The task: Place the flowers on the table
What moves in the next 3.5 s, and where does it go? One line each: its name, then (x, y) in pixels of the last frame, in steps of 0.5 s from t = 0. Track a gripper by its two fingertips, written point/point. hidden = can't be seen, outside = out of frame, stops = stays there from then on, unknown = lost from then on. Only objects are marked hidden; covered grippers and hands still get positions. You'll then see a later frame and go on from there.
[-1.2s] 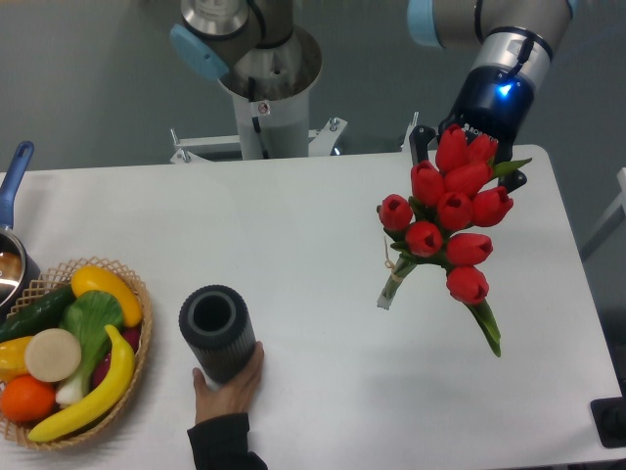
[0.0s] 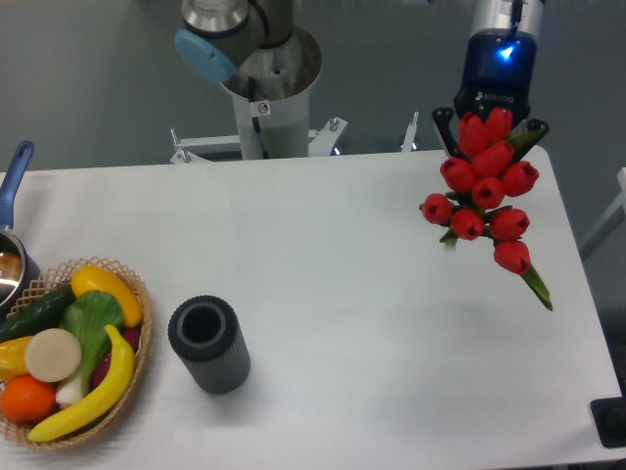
red tulip bouquet: (485, 200) (474, 217) (447, 258) (422, 297) (397, 315) (374, 316) (365, 307) (365, 307)
gripper: (484, 198)/(465, 195) (482, 206)/(465, 205) (460, 235)/(444, 235) (440, 272)/(425, 270) (420, 300)/(404, 297) (433, 296)/(379, 285) (491, 234)/(429, 231) (504, 174)/(449, 152)

